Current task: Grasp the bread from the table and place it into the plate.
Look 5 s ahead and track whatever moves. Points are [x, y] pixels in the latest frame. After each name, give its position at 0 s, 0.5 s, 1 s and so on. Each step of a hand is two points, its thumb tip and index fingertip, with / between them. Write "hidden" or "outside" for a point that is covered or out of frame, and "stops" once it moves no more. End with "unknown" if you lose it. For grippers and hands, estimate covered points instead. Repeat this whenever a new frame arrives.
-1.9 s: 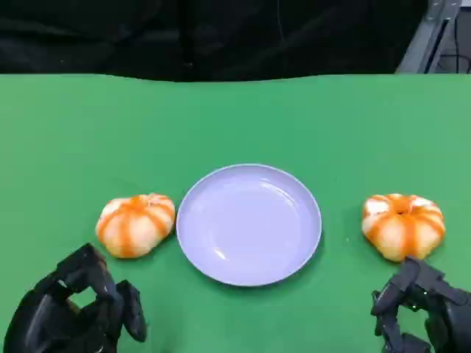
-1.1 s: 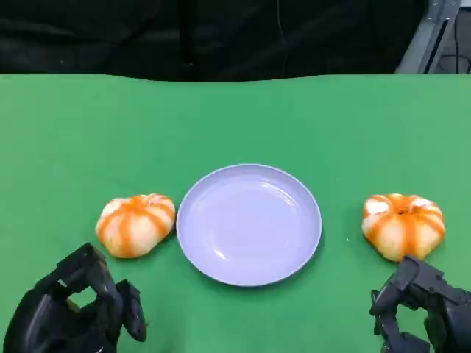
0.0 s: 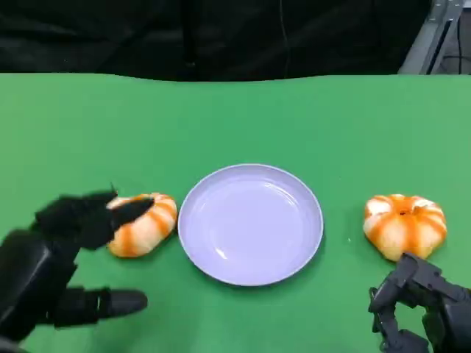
orange-striped round bread: [136, 225] [136, 225] [136, 225] [136, 225] [137, 225] [138, 225] [136, 217] [135, 209] [167, 178] [226, 183] [252, 204]
left robot hand: [146, 301]/[154, 201] [141, 282]/[152, 195] [136, 264]/[150, 189] [131, 254]/[150, 189] [129, 256]/[152, 195] [127, 258]/[154, 202] [129, 249]/[151, 202] [131, 240]/[148, 202] [158, 213]/[178, 180] [214, 218]/[237, 186] [240, 238]/[266, 203]

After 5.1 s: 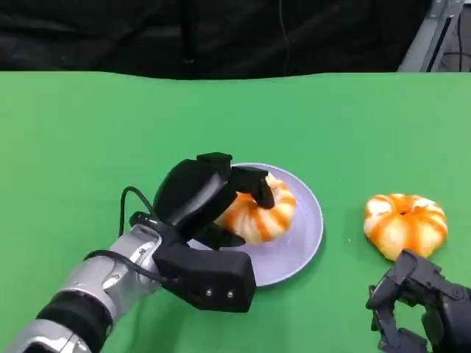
orange-striped round bread: [256, 208] [258, 243] stops
left robot hand: [244, 242]/[270, 206] [231, 264]/[272, 218] [242, 263]/[272, 186] [234, 263]/[261, 183] [232, 265]/[259, 182] [230, 265]/[257, 179] [230, 263]/[254, 174] [223, 261]/[245, 170] [216, 256]/[233, 172] [211, 259]/[229, 186] [191, 267]/[208, 208]

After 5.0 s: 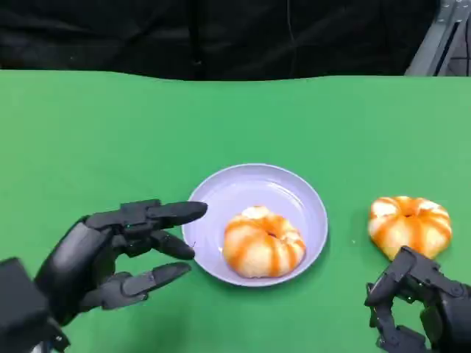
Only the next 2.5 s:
left robot hand: [191, 267]/[208, 208] [145, 282]/[161, 253] [115, 296]/[127, 293] [110, 310]/[119, 308] stops

